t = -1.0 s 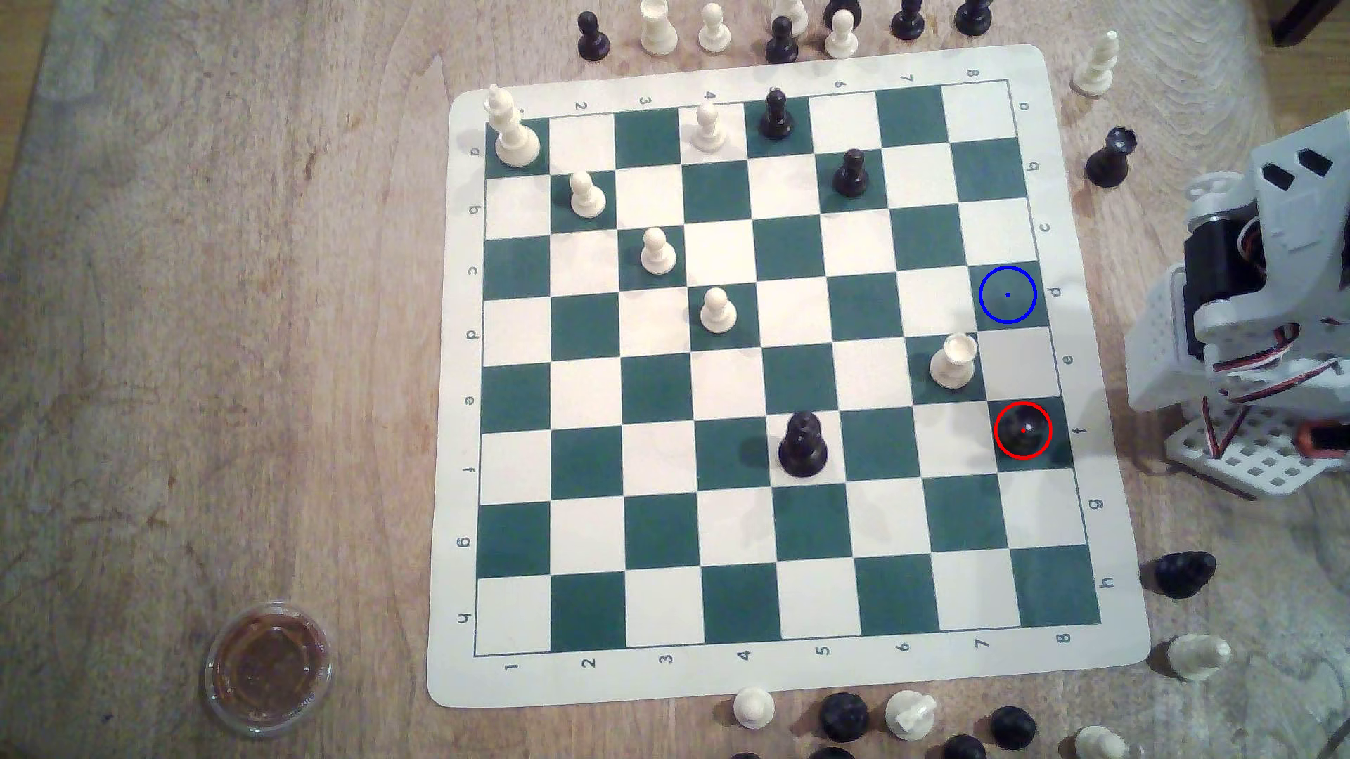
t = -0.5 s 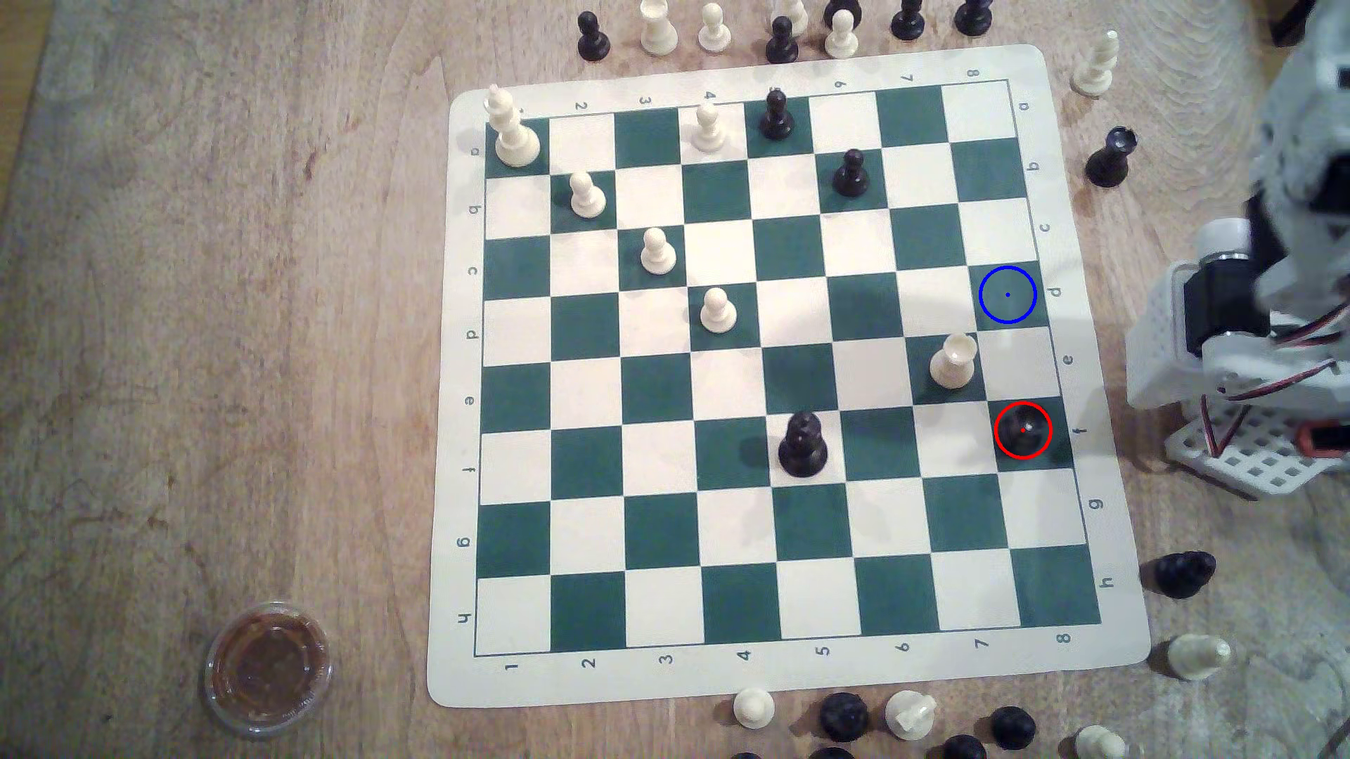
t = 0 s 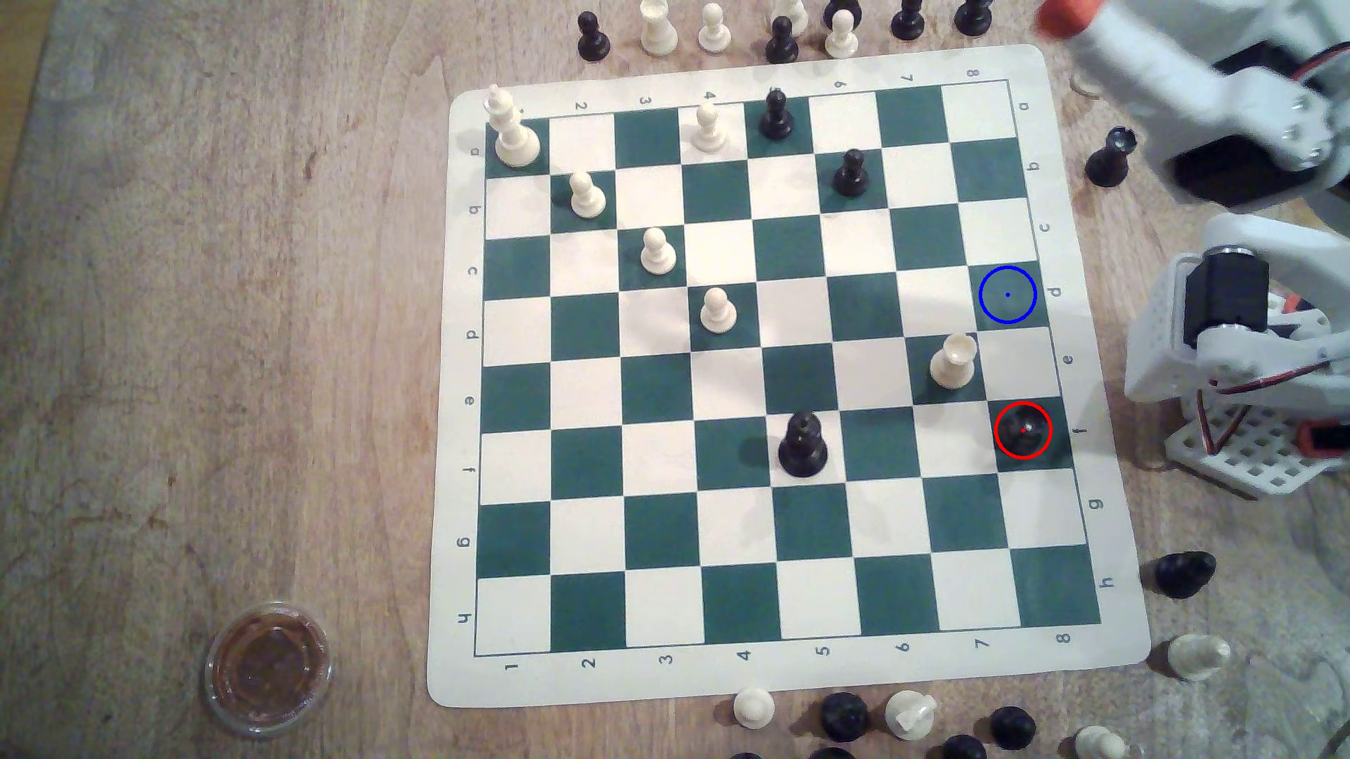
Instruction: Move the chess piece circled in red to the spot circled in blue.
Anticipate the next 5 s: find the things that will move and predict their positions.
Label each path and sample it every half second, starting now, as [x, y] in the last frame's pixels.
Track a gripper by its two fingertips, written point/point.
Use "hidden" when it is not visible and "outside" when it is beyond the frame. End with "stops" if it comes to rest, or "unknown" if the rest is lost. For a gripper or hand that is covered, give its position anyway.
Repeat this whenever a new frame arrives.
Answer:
black chess piece: [1023, 430] [1023, 430] [1023, 430] [1023, 430] [1023, 430] [1023, 430] [1024, 429] [1026, 425] [1031, 346] [1026, 300] [1013, 295]
gripper: [937, 38]/[937, 38] [996, 266]/[996, 265] [1065, 407]/[1040, 361] [1082, 407]/[1059, 368] [1082, 412]/[1059, 375] [1066, 424]/[1045, 392] [1065, 432]/[1049, 408] [1071, 431]/[1061, 415] [1076, 372]/[1068, 354] [1053, 298]/[1049, 281] [1038, 301]/[1035, 284]

